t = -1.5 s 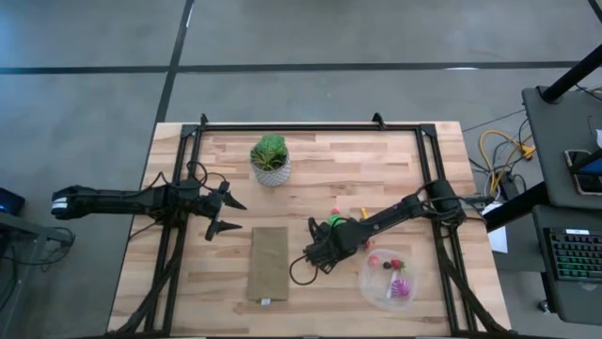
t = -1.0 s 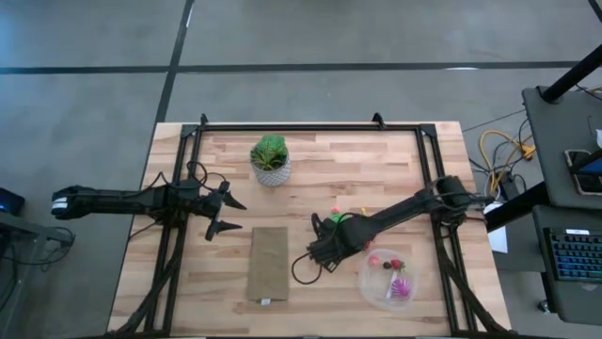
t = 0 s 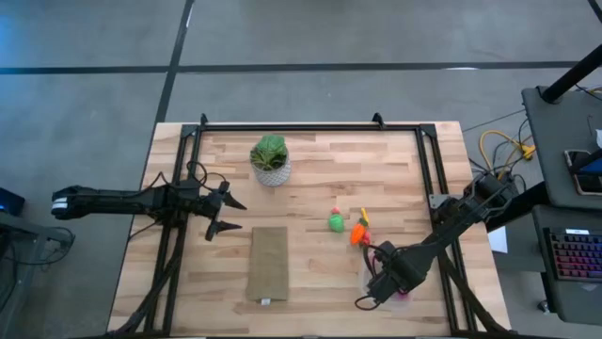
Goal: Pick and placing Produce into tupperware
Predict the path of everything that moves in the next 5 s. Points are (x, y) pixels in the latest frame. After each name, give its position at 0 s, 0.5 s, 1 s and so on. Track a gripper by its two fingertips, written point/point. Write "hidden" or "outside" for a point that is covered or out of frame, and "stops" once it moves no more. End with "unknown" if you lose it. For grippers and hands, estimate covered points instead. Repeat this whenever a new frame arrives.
green toy pepper: (336, 222) hidden hidden hidden hidden (336, 227) (344, 228) (345, 226) (348, 225) (352, 226) hidden
robot's right gripper: (391, 279)/(406, 268) (367, 255)/(382, 240) (338, 228)/(351, 213) (330, 233)/(342, 218) (324, 231)/(336, 216) (326, 229)/(335, 218) (335, 230)/(344, 219) (336, 226)/(344, 215) (337, 225)/(345, 215) (355, 244)/(364, 233) (374, 268)/(385, 258)

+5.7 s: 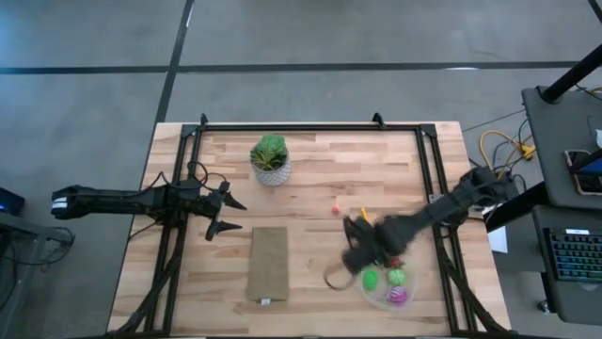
small pink toy peach: (336, 210) hidden hidden hidden hidden hidden hidden hidden hidden hidden (384, 271)
robot's right gripper: (357, 252)/(373, 238) (333, 214)/(348, 201) (330, 212)/(341, 200) (332, 213)/(341, 204) (333, 212)/(340, 205) (335, 211)/(339, 207) (345, 223)/(350, 219) (381, 268)/(388, 263) (382, 269)/(392, 262) (374, 277)/(388, 266) (367, 252)/(381, 241)

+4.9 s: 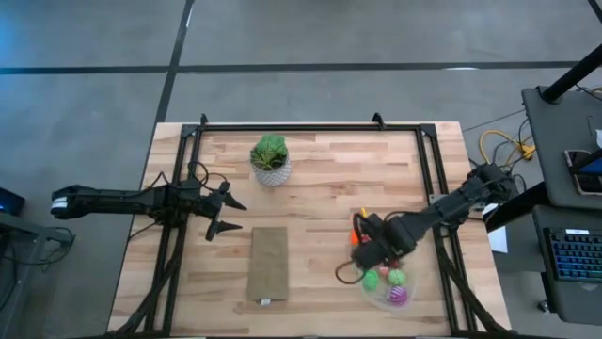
robot's right gripper: (374, 253)/(388, 243) (362, 251)/(375, 242) (359, 252)/(372, 244) (359, 244)/(372, 238) (360, 245)/(370, 239) (361, 247)/(369, 242) (351, 248)/(359, 243) (386, 270)/(395, 264) (379, 272)/(388, 267) (373, 269)/(387, 260) (363, 242)/(378, 233)

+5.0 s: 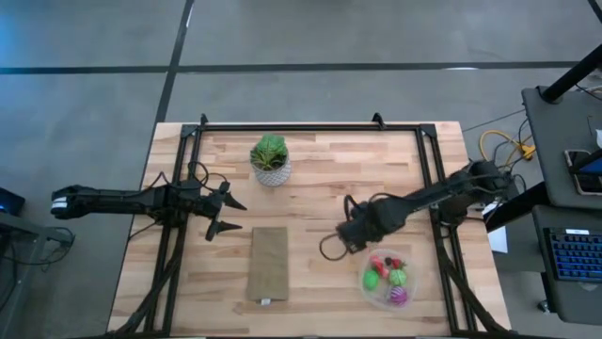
robot's right gripper: (363, 242)/(378, 233) (364, 238)/(373, 231) (369, 239)/(378, 231) (363, 238)/(371, 231) (365, 238)/(369, 234) (358, 237)/(363, 233) (394, 265)/(400, 262) (384, 294)/(391, 292) (383, 287)/(400, 281) (363, 238)/(369, 224) (362, 236)/(358, 222)

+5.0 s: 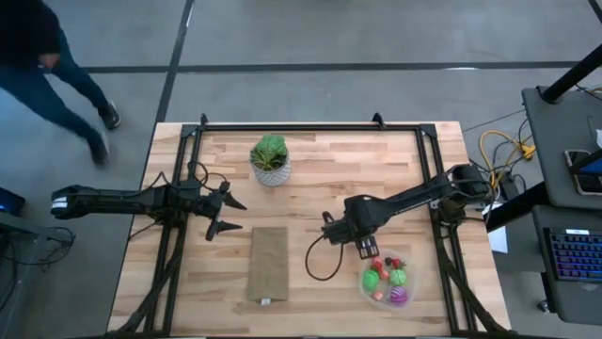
robot's right gripper: (362, 236)/(358, 222) (359, 238)/(355, 225) (362, 238)/(359, 226) (360, 235)/(360, 224) (369, 255)/(378, 247) (379, 283)/(390, 279) (380, 282)/(399, 276) (364, 234)/(378, 226) (360, 221)/(372, 214) (363, 219)/(370, 214) (362, 217)/(363, 216)

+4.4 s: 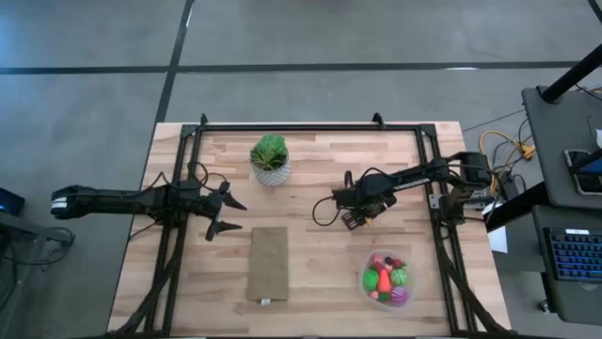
yellow toy banana: (366, 217) hidden hidden hidden hidden hidden (386, 263) stops
robot's right gripper: (363, 219)/(372, 214) (363, 218)/(365, 217) (361, 227)/(363, 226) (391, 275)/(393, 275) (382, 272)/(393, 271) (349, 243)/(358, 235) (375, 182)/(378, 174) (354, 205)/(354, 196) (391, 183)/(389, 176) (404, 197)/(399, 188) (382, 210)/(380, 201)

